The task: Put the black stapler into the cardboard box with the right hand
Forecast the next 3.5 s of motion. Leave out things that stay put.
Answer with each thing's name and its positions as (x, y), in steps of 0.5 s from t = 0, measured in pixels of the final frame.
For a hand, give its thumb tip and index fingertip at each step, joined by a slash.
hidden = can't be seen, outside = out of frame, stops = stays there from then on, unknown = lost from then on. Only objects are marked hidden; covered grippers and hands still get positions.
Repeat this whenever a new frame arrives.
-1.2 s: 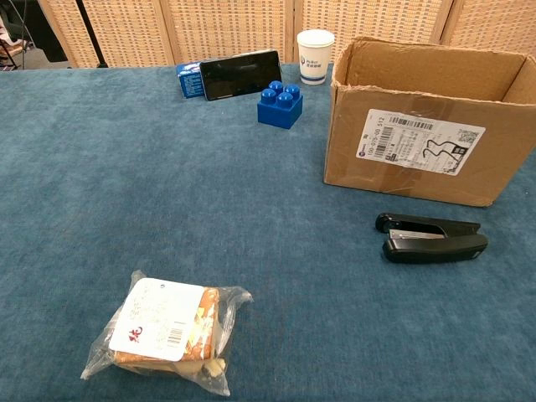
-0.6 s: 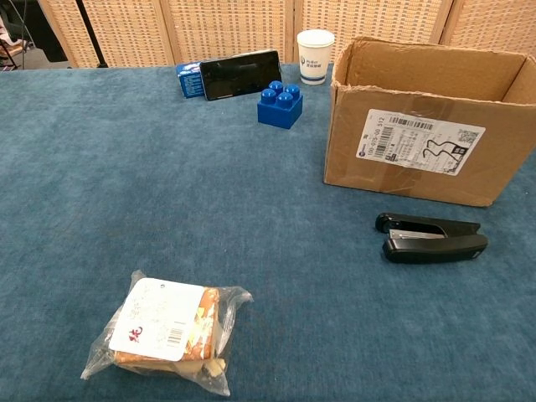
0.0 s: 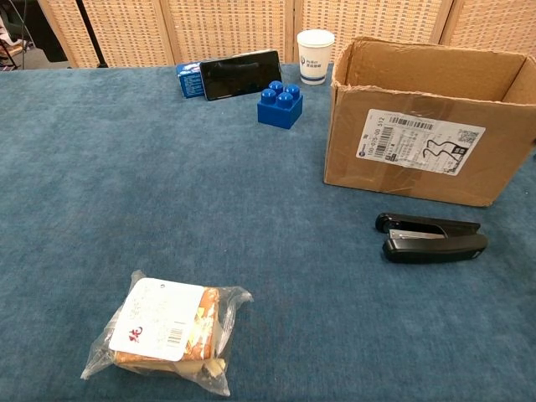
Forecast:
black stapler: (431, 238) (431, 238) (435, 238) (465, 231) (529, 148) (528, 9) (475, 30) hidden
right robot hand: outside (484, 276)/(408, 185) (430, 282)/(374, 214) (427, 259)/(402, 217) (485, 185)/(462, 133) (490, 43)/(475, 0) (424, 51)/(413, 13) (408, 84)/(379, 24)

